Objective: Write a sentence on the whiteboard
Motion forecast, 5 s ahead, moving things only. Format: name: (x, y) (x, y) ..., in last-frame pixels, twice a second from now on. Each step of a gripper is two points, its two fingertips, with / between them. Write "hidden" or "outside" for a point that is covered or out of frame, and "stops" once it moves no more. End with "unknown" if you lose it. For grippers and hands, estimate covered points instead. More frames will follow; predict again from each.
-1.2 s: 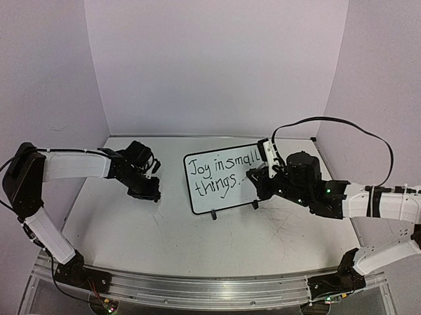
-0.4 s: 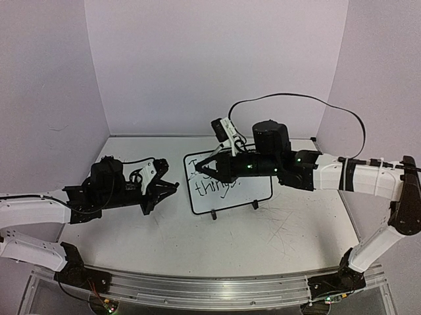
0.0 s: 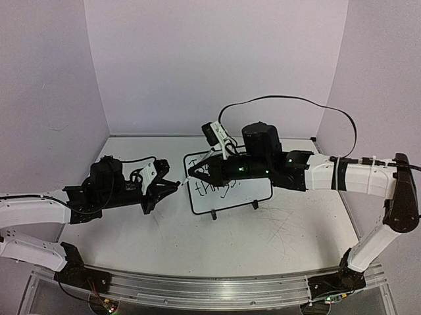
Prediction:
white marker pen: (198, 167) (197, 166) (195, 167) (193, 167) (192, 168) (193, 171) (191, 171) (187, 170) (189, 170) (173, 171) (143, 193)
left gripper: (178, 189)/(177, 184) (178, 190)/(177, 184) (178, 190)/(178, 184) (178, 191)/(177, 185) (177, 192)/(177, 186) (178, 194)/(178, 189) (177, 192)/(176, 187) (177, 189)/(174, 185) (180, 188)/(177, 183) (169, 191)/(165, 187) (146, 211)/(141, 210)
right gripper: (188, 173)/(189, 169) (187, 171)/(189, 167) (185, 172)/(187, 169) (183, 173)/(185, 170) (182, 175)/(183, 171) (182, 179)/(183, 175) (180, 179)/(181, 175) (177, 179)/(178, 175) (179, 179)/(181, 175) (207, 157)/(209, 152) (252, 133)/(254, 129)

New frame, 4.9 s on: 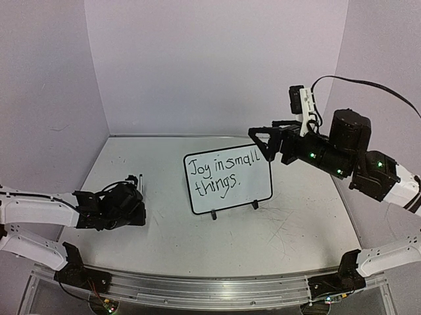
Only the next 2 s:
white marker pen: (141, 189) (150, 205) (153, 210) stops
left gripper: (145, 207)/(139, 206) (150, 221)/(145, 220) (147, 176)/(142, 173) (139, 103)/(135, 99) (136, 64)/(132, 59)
right gripper: (249, 134)/(251, 129) (261, 132)/(263, 128) (284, 119)/(286, 114) (314, 100)/(316, 95) (330, 89)/(332, 85)

